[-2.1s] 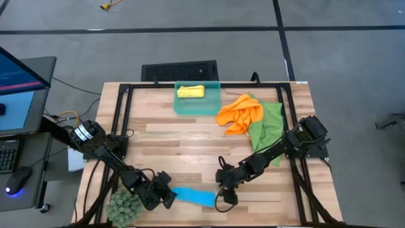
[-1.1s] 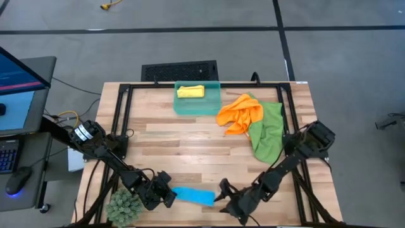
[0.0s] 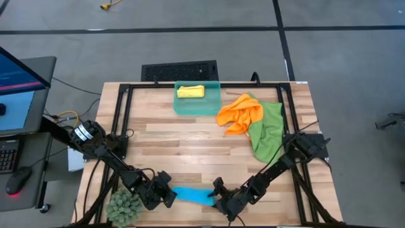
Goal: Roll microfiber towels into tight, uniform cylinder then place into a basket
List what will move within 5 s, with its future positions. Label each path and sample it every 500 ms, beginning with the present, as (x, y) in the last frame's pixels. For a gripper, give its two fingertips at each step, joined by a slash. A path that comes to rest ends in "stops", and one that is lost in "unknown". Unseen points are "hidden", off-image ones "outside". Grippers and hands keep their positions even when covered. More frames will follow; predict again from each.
blue rolled towel: (193, 196) (193, 194) (193, 188) (196, 175) (196, 149) (193, 117) (192, 98) (193, 97) (195, 98) (196, 99) (197, 101)
robot's left gripper: (175, 195)/(176, 195) (175, 195)/(176, 196) (177, 193)/(177, 193) (184, 180)/(184, 180) (183, 151)/(184, 151) (180, 116)/(181, 116) (179, 96)/(179, 96) (182, 99)/(182, 100) (181, 97)/(182, 98) (184, 102)/(184, 103) (184, 101)/(185, 101)
robot's right gripper: (211, 205)/(207, 195) (210, 196)/(207, 188) (207, 187)/(207, 185) (207, 173)/(207, 172) (208, 151)/(208, 151) (205, 118)/(206, 117) (204, 97)/(204, 96) (207, 96)/(207, 95) (207, 97)/(207, 96) stops

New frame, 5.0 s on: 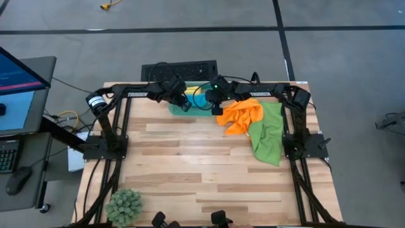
robot's left gripper: (184, 101)/(185, 101) (183, 99)/(187, 102) (182, 92)/(185, 96) (187, 96)/(190, 101) (187, 95)/(190, 99) (186, 95)/(189, 100) (189, 109)/(192, 114) (195, 127)/(197, 133) (200, 136)/(201, 142) (201, 145)/(201, 152) (199, 154)/(200, 161)
robot's right gripper: (208, 100)/(208, 99) (208, 100)/(208, 99) (209, 101)/(209, 100) (210, 102)/(210, 100) (212, 103)/(212, 94) (219, 102)/(219, 95) (233, 118)/(234, 113) (233, 138)/(234, 134) (240, 148)/(242, 143) (249, 154)/(252, 150) (243, 150)/(246, 146)

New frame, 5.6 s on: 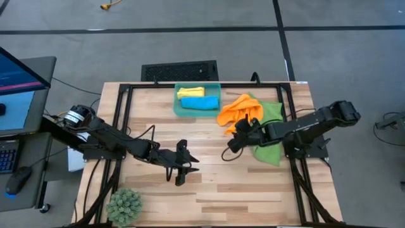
orange towel: (240, 114) (240, 114) (240, 115) (235, 121) (222, 145) (224, 164) (225, 167) (225, 167) (225, 167) (222, 170) (219, 175)
robot's left gripper: (200, 162)/(200, 169) (200, 161)/(200, 168) (199, 164)/(199, 171) (198, 163)/(198, 170) (197, 160)/(198, 167) (197, 162)/(198, 169) (194, 175)/(192, 181) (189, 172)/(187, 178) (188, 168)/(187, 173) (186, 175)/(186, 175) (178, 184)/(178, 184)
robot's right gripper: (232, 133)/(235, 130) (227, 131)/(230, 128) (222, 134)/(226, 131) (211, 156)/(214, 152) (222, 190)/(224, 186) (237, 216)/(237, 211) (237, 216)/(237, 211) (237, 216)/(237, 212) (238, 217)/(238, 212) (245, 224)/(244, 219) outside/(248, 227)

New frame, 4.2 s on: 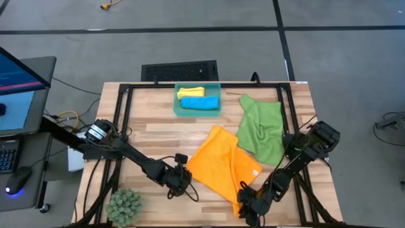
orange towel: (225, 167) (221, 172) (217, 177) (213, 182) (213, 182) (213, 182) (212, 182) (213, 179) stops
robot's left gripper: (188, 171)/(187, 172) (183, 179)/(183, 179) (174, 191)/(174, 191) (169, 198)/(169, 198) (170, 197)/(170, 197) (173, 199)/(173, 199) (172, 200)/(172, 200) (173, 203)/(173, 203) (177, 204)/(177, 204) stops
robot's right gripper: (239, 218)/(239, 214) outside/(247, 224) outside/(251, 227) (238, 222)/(237, 220) (237, 188)/(238, 187) (239, 188)/(239, 188) (245, 174)/(245, 174) (244, 165)/(245, 165) (242, 161)/(242, 160) (248, 197)/(248, 196) (252, 219)/(250, 212)

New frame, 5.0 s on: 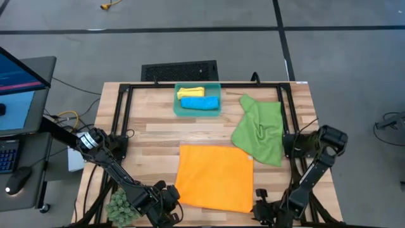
orange towel: (215, 177) (215, 177) (215, 177) (215, 180) (215, 184) (214, 188) (215, 187) (218, 182) stops
robot's left gripper: (177, 204)/(177, 204) (177, 204)/(177, 204) (177, 204)/(177, 204) (178, 202)/(178, 202) (177, 211)/(177, 211) (172, 203)/(172, 203) (177, 189)/(177, 189) (182, 168)/(182, 168) (186, 163)/(186, 163) (186, 162)/(186, 162) (186, 161)/(189, 166)
robot's right gripper: (252, 219)/(250, 212) (250, 218)/(249, 207) (248, 211)/(247, 206) (249, 211)/(249, 211) (246, 220)/(246, 220) (247, 216)/(247, 215) (250, 211)/(250, 211) (253, 189)/(253, 189) (253, 180)/(253, 180) stops

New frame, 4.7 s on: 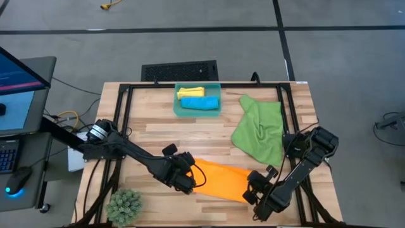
orange towel: (218, 179) (218, 179) (218, 179) (218, 179) (218, 179) (218, 175) (213, 169) (209, 162) (206, 158) (205, 158) (195, 162)
robot's left gripper: (186, 160)/(187, 162) (192, 166)/(194, 172) (191, 168)/(194, 173) (194, 176)/(196, 181) (191, 171)/(193, 176) (187, 161)/(190, 165) (185, 134)/(188, 138) (208, 159)/(210, 164) (216, 170)/(217, 175) (207, 171)/(209, 176) (192, 175)/(192, 180)
robot's right gripper: (252, 178)/(252, 177) (250, 180)/(251, 179) (252, 179)/(257, 173) (249, 190)/(254, 183) (245, 195)/(249, 188) stops

